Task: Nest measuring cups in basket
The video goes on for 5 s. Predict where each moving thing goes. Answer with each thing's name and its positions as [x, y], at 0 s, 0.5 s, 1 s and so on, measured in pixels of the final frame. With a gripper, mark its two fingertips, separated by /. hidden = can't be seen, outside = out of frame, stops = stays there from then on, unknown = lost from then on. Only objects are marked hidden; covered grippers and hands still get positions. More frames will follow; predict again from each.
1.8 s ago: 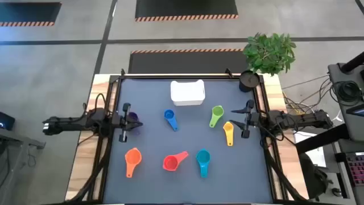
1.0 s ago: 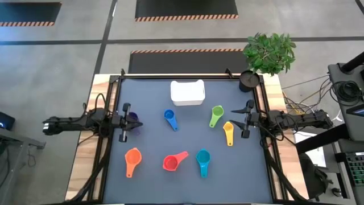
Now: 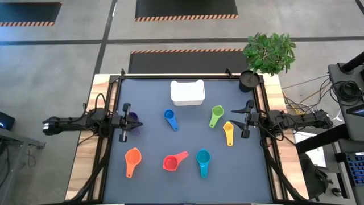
robot's left gripper: [143, 124]/[143, 124] [143, 124]/[143, 124] [143, 124]/[143, 124] [135, 119]/[135, 119] [124, 113]/[124, 113] [125, 113]/[125, 113] [125, 113]/[125, 113] [124, 110]/[124, 110] stops
robot's right gripper: [227, 122]/[228, 114] [227, 122]/[228, 114] [229, 118]/[229, 111] [234, 113]/[233, 106] [237, 109]/[238, 102] [237, 109]/[237, 102] [237, 108]/[237, 101] [225, 112]/[226, 105] [206, 113]/[206, 112] [186, 119]/[186, 119] [167, 128]/[167, 128]

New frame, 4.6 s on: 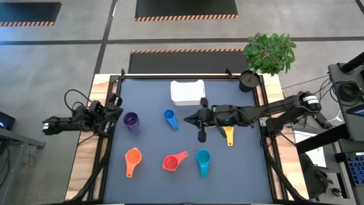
robot's right gripper: [182, 121]/[182, 121] [163, 130]/[163, 130] [152, 137]/[152, 137] [140, 143]/[140, 143] [136, 147]/[136, 147] [138, 148]/[138, 148] [137, 153]/[139, 144] [138, 155]/[141, 146] [138, 156]/[140, 149] [137, 155]/[139, 149] [136, 153]/[138, 147]

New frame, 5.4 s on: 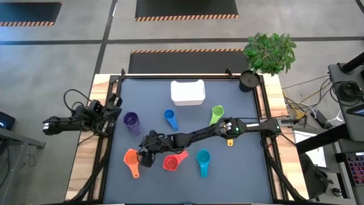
orange measuring cup: [132, 161] [132, 161] [132, 161] [132, 161] [126, 161] [121, 161] stops
robot's left gripper: [121, 110]/[121, 110] [120, 109]/[120, 109] [115, 108]/[115, 108] [115, 108]/[115, 108] [115, 108]/[115, 108] [115, 108]/[115, 108] [128, 113]/[128, 113] [147, 121]/[147, 121] [129, 151]/[129, 151] [121, 159]/[121, 159] [126, 158]/[126, 158]
robot's right gripper: [136, 153]/[138, 146] [134, 150]/[137, 143] [135, 153]/[138, 146] [137, 154]/[139, 147] [137, 158]/[139, 152] [136, 155]/[137, 149] [150, 148]/[150, 146] [170, 140]/[170, 140] [181, 137]/[181, 137] stops

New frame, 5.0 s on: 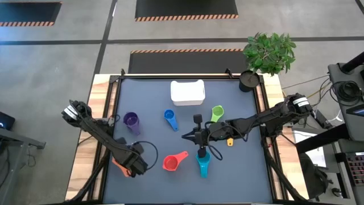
orange measuring cup: [121, 161] hidden [132, 159] stops
robot's left gripper: [126, 158]/[126, 158] [140, 153]/[140, 153] [131, 160]/[131, 160] [129, 162]/[129, 162] [123, 163]/[123, 163] stops
robot's right gripper: [181, 137]/[181, 137] [181, 137]/[181, 137] [179, 139]/[179, 139] [157, 147]/[157, 147] [140, 152]/[140, 152] [133, 153]/[133, 152] [133, 154]/[134, 149] [134, 157]/[136, 147] stops

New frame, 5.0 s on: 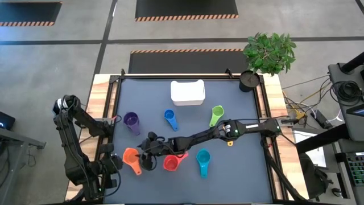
robot's right gripper: [135, 155]/[137, 147] [135, 153]/[137, 147] [135, 152]/[136, 149] [133, 150]/[134, 145] [133, 158]/[134, 150] [134, 156]/[135, 148] [135, 156]/[137, 148] [135, 158]/[135, 150] [141, 165]/[141, 158] [138, 168]/[137, 160] [138, 170]/[137, 163]

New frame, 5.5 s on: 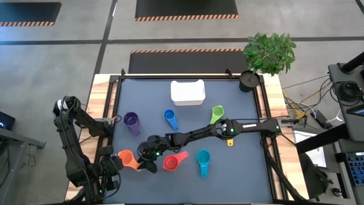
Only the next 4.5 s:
orange measuring cup: [129, 159] [128, 160] [128, 161] [128, 160] [129, 158] [131, 156] [133, 155] [132, 155] [131, 143] [129, 124]
robot's left gripper: [123, 167]/[123, 167] [123, 167]/[123, 167] [124, 172]/[124, 172] [122, 172]/[122, 172] [122, 163]/[122, 163] [127, 165]/[127, 165] [132, 163]/[132, 163] [133, 163]/[133, 163] [130, 167]/[130, 167] [128, 152]/[128, 152]
robot's right gripper: [137, 169]/[136, 164] [136, 167]/[136, 163] [136, 165]/[136, 163] [136, 161]/[135, 159] [138, 162]/[138, 160] [137, 163]/[138, 157] [137, 164]/[138, 158] [136, 164]/[136, 162] [140, 159]/[140, 159] [132, 133]/[132, 133]

